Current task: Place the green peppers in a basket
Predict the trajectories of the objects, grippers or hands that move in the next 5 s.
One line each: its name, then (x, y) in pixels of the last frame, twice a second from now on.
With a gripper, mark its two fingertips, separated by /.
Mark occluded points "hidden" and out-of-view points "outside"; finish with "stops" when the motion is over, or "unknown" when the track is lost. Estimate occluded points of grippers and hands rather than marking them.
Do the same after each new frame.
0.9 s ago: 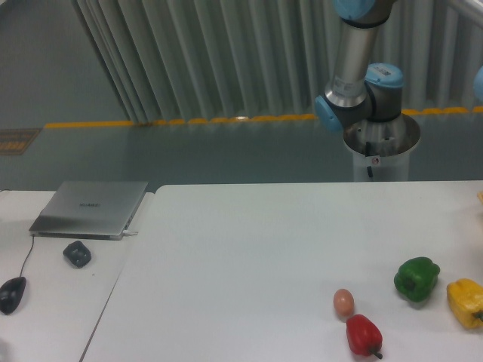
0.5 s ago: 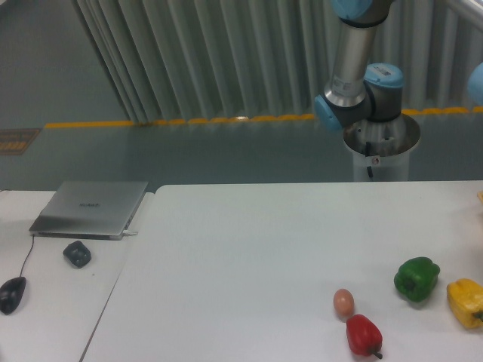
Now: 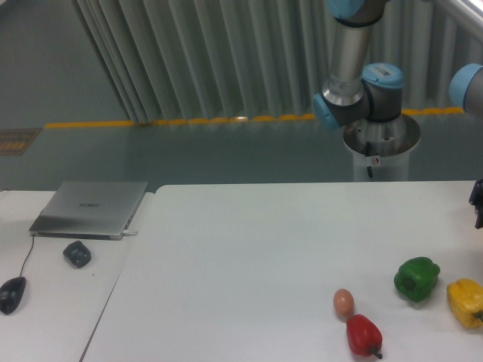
green bell pepper: (417, 279) (417, 279) (417, 279) (417, 279) (417, 279) (417, 279) (416, 279) (416, 280) (418, 280) (430, 273) (457, 254)
gripper: outside/(481, 227) outside/(461, 235) outside/(440, 248) (460, 276)/(422, 251) (448, 282)/(413, 255) (445, 284)/(412, 257) (442, 283)/(409, 256) (439, 285)/(407, 258) (432, 282)/(412, 265) (442, 272)/(428, 261) (475, 252)/(461, 239)

